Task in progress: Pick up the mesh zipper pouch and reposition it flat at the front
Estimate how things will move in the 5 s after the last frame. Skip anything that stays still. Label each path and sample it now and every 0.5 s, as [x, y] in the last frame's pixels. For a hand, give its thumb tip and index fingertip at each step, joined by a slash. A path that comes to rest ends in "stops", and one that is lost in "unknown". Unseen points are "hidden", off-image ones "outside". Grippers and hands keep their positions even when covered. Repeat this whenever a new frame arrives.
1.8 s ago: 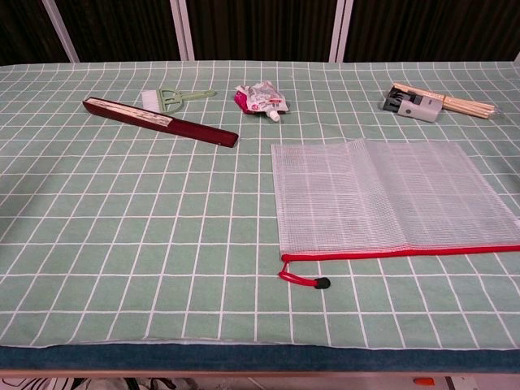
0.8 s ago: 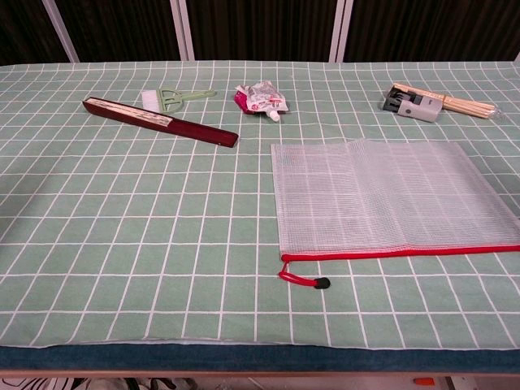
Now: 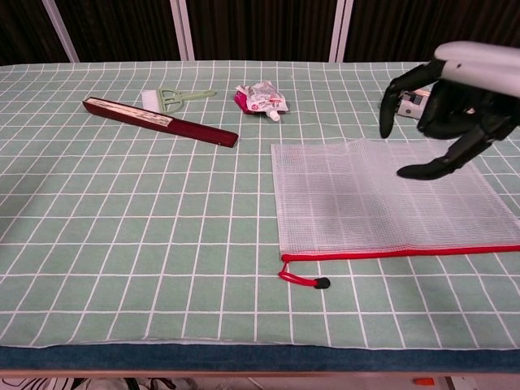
white mesh pouch with red zipper: [388, 197] [388, 197] [388, 197] [388, 197] [388, 197] [388, 197] [388, 197] [389, 197] [400, 190] [404, 179] [396, 174]
right robot hand: [400, 172]/[384, 135] [342, 234]/[334, 209] [325, 268]/[321, 250] [319, 280]/[318, 267] [314, 289]/[310, 275] [308, 289]/[307, 277] [311, 274]/[309, 264] [313, 247]/[311, 240] [313, 158]/[312, 152] [297, 98]/[296, 92] [284, 72]/[284, 66]

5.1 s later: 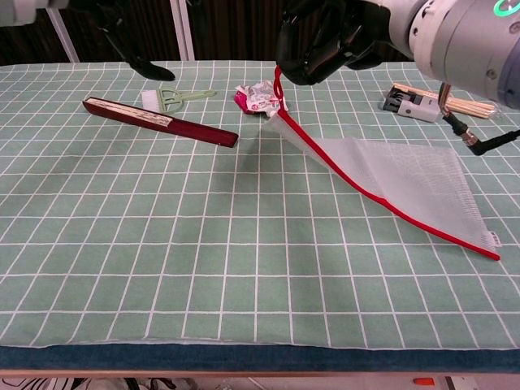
white mesh pouch with red zipper: [394, 174] [396, 173] [396, 173] [397, 174] [397, 173] [395, 167] [385, 150] [370, 134] [346, 111] [323, 75] [306, 65]
left robot hand: [172, 77]/[203, 47] [241, 113]/[264, 89] [270, 107]/[286, 92] [285, 111]/[297, 98] [288, 110]/[295, 99] [288, 98]/[293, 89] [297, 70]/[302, 58] [307, 42]/[313, 29] [308, 8]/[313, 0] outside outside
right robot hand: [282, 68]/[282, 63] [292, 57]/[292, 50] [297, 53]/[298, 46] [301, 51]/[301, 45] [302, 53]/[302, 47] [307, 46]/[307, 39] [328, 50]/[328, 43] [340, 60]/[339, 53] [346, 70]/[346, 62] [375, 77]/[375, 69] [421, 67]/[422, 59]

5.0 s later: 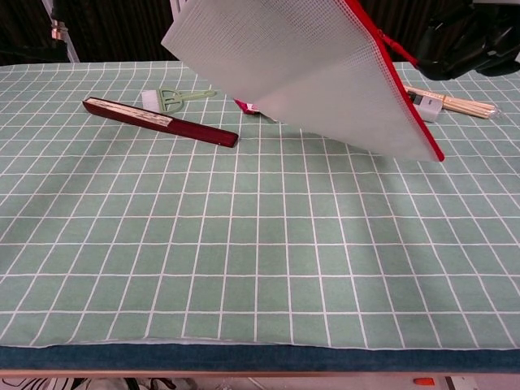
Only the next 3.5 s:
white mesh pouch with red zipper: [306, 65] [304, 45] [298, 41] [295, 44] [297, 73] [287, 186] [288, 251] [291, 263]
right robot hand: [421, 67]/[422, 59] [469, 46]/[471, 38] [505, 29]/[508, 21] [517, 24]/[518, 15] outside [502, 68]/[518, 41] outside outside

